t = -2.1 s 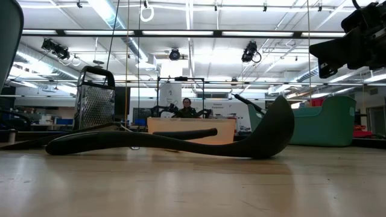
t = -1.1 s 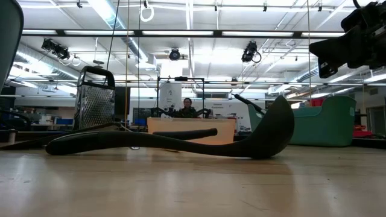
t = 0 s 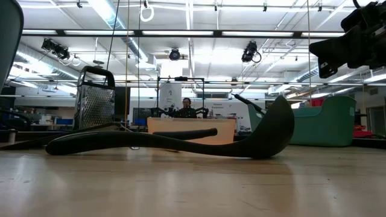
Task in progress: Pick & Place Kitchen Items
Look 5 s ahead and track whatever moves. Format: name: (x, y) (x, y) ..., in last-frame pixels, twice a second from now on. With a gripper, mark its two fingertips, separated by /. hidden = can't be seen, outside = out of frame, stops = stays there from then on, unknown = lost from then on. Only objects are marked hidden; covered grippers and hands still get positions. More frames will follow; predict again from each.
robot's left gripper: outside outside outside outside outside (190, 28)/(190, 27) (184, 48)/(184, 45) (175, 60)/(175, 52) (160, 85)/(158, 74) (165, 89)/(163, 77) (175, 92)/(174, 80)

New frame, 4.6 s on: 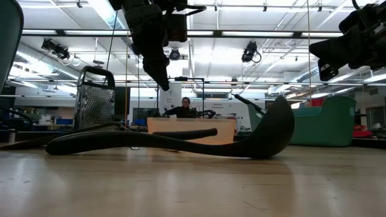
black slotted spatula: (113, 133) (113, 133) (113, 133) (113, 133) (113, 133) (113, 133) (113, 133) (113, 133) (113, 133) (116, 127) (121, 118)
robot's left gripper: (167, 88)/(165, 76) (178, 99)/(177, 88) (176, 125)/(174, 119) (177, 132)/(176, 127) (175, 137)/(174, 133) (175, 145)/(176, 142) stops

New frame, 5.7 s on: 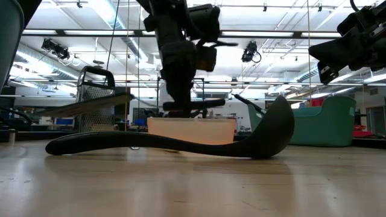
black slotted spatula: (128, 104) (138, 81) (144, 60) (142, 48) (140, 36) (140, 33) (136, 18) (141, 15) (145, 13) (149, 11) (152, 10)
robot's left gripper: (187, 113)/(188, 110) (195, 99)/(196, 96) (197, 53)/(199, 49) (190, 29)/(192, 24) (190, 29)/(192, 24) (190, 26)/(192, 21) outside outside outside outside outside
robot's right gripper: (310, 50)/(308, 52) (310, 50)/(308, 52) (310, 49)/(308, 51) (309, 47)/(308, 49) (309, 37)/(309, 37) (298, 10)/(298, 10) outside outside outside outside outside

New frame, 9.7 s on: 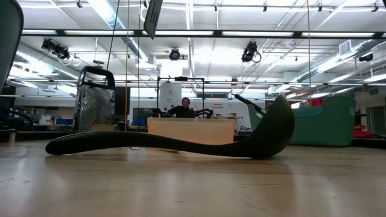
black slotted spatula: (154, 9) (154, 8) (158, 7) (161, 6) (172, 9) (201, 15) (230, 20) (256, 27) (281, 33) (287, 46) (289, 63)
robot's right gripper: outside outside outside outside outside outside outside outside outside (266, 1)/(268, 4) (262, 28)/(265, 29)

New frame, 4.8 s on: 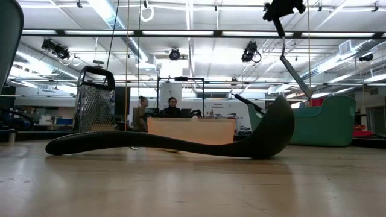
black slotted spatula: (288, 55) (291, 74) (289, 84) (287, 94) (287, 102) (285, 115) (283, 122) stops
robot's right gripper: (263, 19)/(266, 20) (261, 44)/(264, 45) (259, 65)/(262, 65) (259, 69)/(262, 69) (259, 82)/(262, 83) (259, 82)/(263, 83) (258, 81)/(264, 82) (257, 43)/(262, 47) (256, 32)/(260, 37) (252, 8)/(252, 15) outside

